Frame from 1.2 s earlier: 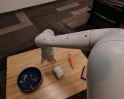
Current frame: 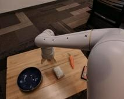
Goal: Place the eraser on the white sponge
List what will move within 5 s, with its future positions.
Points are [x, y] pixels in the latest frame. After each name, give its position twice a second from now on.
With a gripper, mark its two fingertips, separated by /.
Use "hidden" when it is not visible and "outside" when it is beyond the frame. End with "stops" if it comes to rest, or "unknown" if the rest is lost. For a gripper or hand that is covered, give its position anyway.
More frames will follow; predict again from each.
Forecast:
robot's right gripper: [44, 65]/[56, 64] [44, 65]/[56, 64] [44, 65]/[56, 64] [44, 65]/[56, 64] [44, 65]/[56, 64] [45, 65]/[57, 65] [59, 67]/[71, 67] [67, 67]/[79, 67] [74, 71]/[87, 72] [81, 73]/[93, 74] [79, 72]/[91, 73]

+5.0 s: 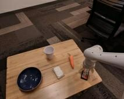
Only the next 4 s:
black eraser with orange label: [85, 73] [85, 73] [81, 72] [67, 69] [60, 72] [59, 73] stops
robot's right gripper: [79, 72]/[91, 73] [80, 72]/[87, 73] [80, 69]/[81, 69] [65, 68]/[66, 67] [58, 71]/[59, 70] [58, 72]/[59, 71] [56, 73]/[60, 71] [52, 75]/[63, 68] [53, 75]/[64, 68]

